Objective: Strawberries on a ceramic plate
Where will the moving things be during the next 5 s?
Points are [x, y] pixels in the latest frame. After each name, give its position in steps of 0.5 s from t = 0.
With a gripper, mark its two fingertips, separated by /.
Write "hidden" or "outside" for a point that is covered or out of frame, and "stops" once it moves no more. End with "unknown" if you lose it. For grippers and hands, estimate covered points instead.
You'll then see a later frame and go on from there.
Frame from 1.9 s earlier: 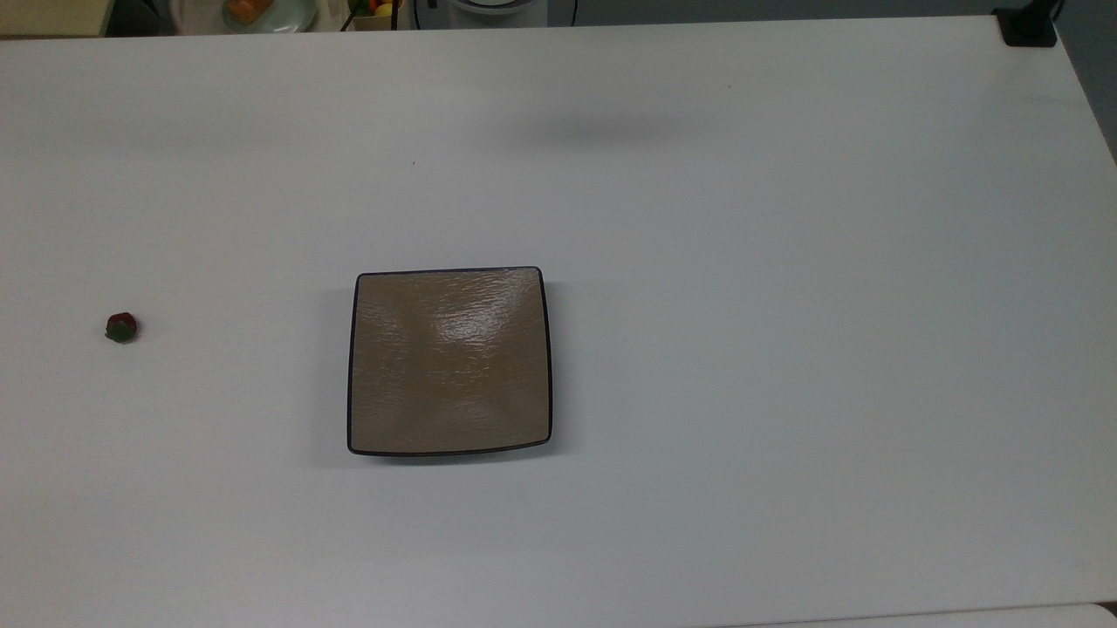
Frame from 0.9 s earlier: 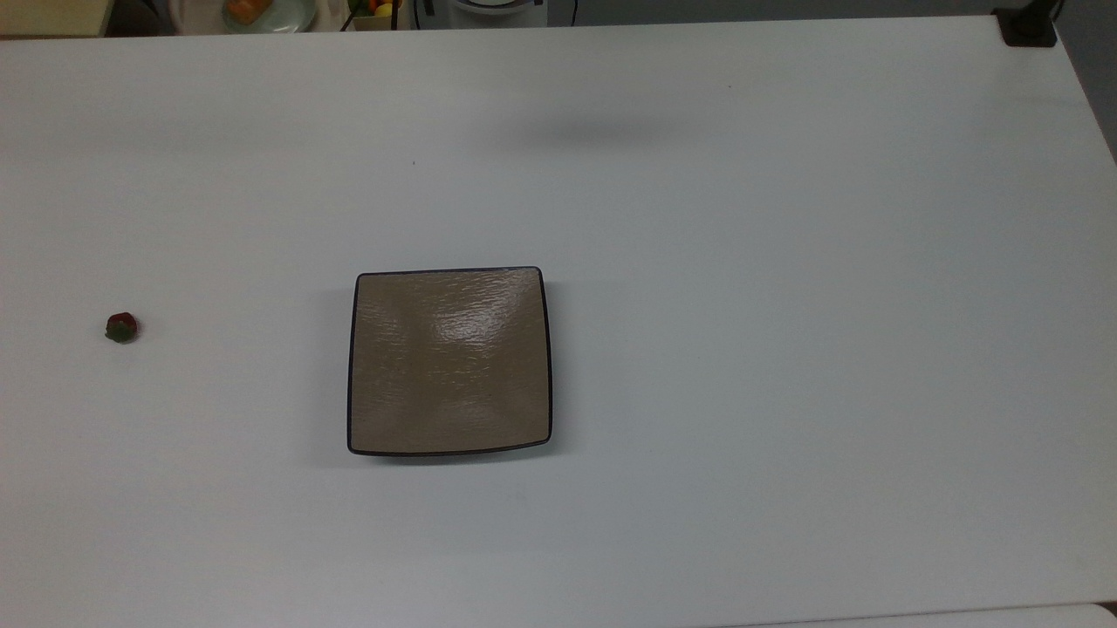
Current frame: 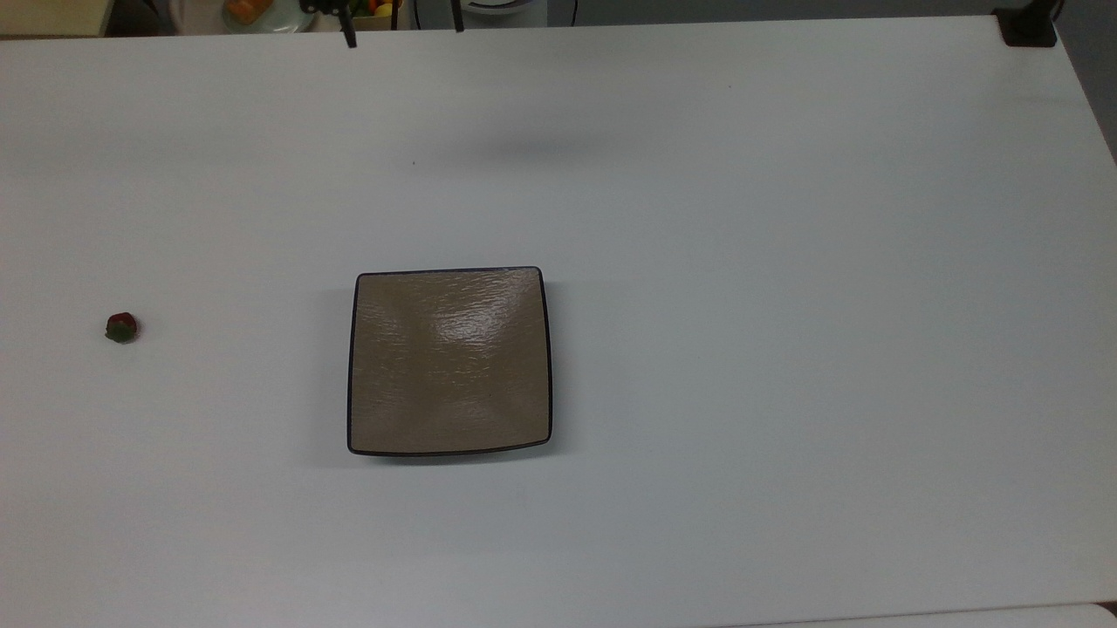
gripper: [353, 41]/[450, 27] [292, 76]/[390, 68] [255, 114]/[351, 109] [200, 153]/[296, 154] [161, 207]/[257, 211] [116, 245]/[209, 255] [91, 269]/[182, 282] [85, 283]/[174, 296] [67, 277]/[157, 291] [62, 314]/[150, 328] [76, 316]/[157, 329]

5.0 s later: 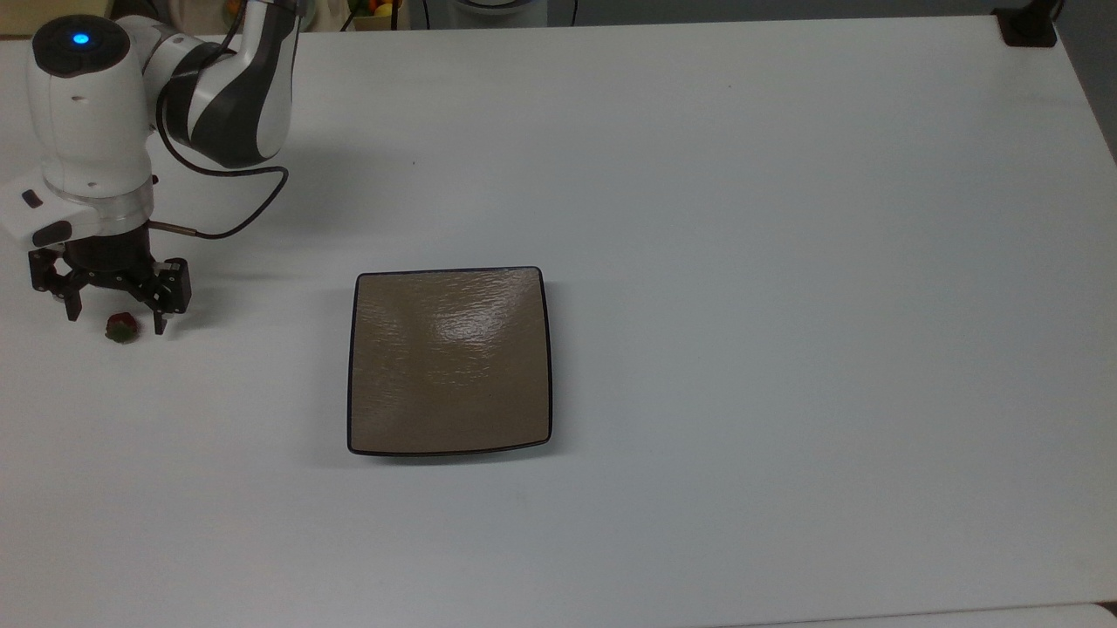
red strawberry: [122, 328] [122, 328] [124, 328] [101, 300] [159, 241] [266, 211] [374, 229] [416, 277] [425, 326] [441, 349] [438, 354]
gripper: [77, 316]/[157, 328] [96, 320]/[152, 329] [110, 324]/[137, 328] [78, 308]/[106, 313] [146, 237]/[174, 240] [249, 199]/[277, 198] [372, 220]/[401, 216] [405, 277]/[433, 273] [411, 326]/[437, 323] [430, 348]/[455, 345] [418, 349]/[459, 344]

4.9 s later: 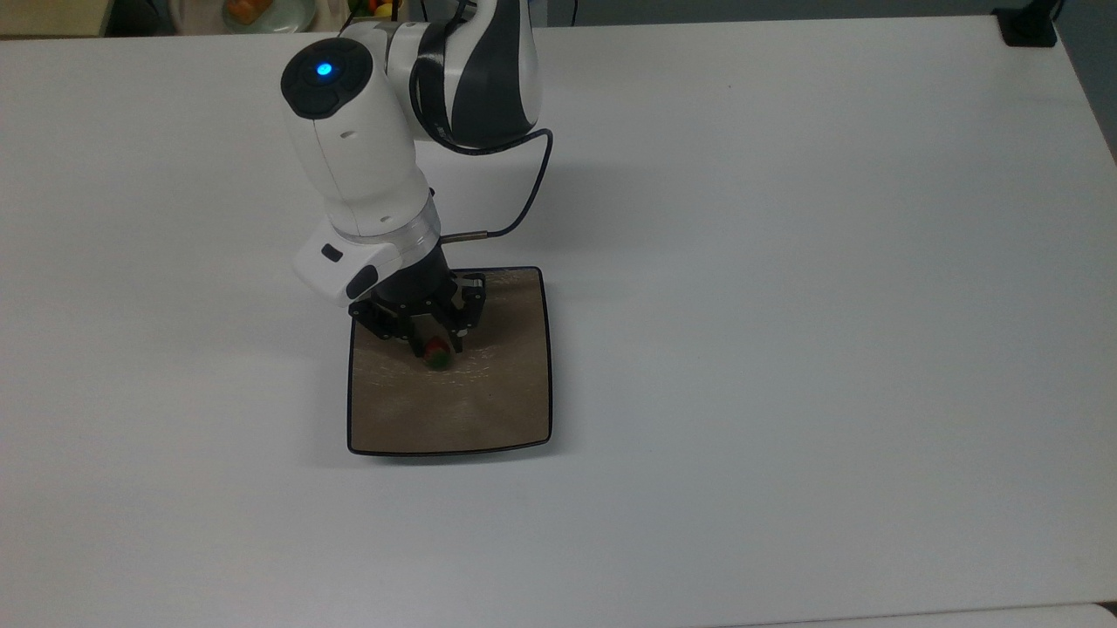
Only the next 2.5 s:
gripper: [421, 349]/[456, 345] [388, 320]/[471, 308] [304, 131]/[395, 119] [311, 19]/[409, 5] [375, 2]/outside [432, 22]/[532, 16]

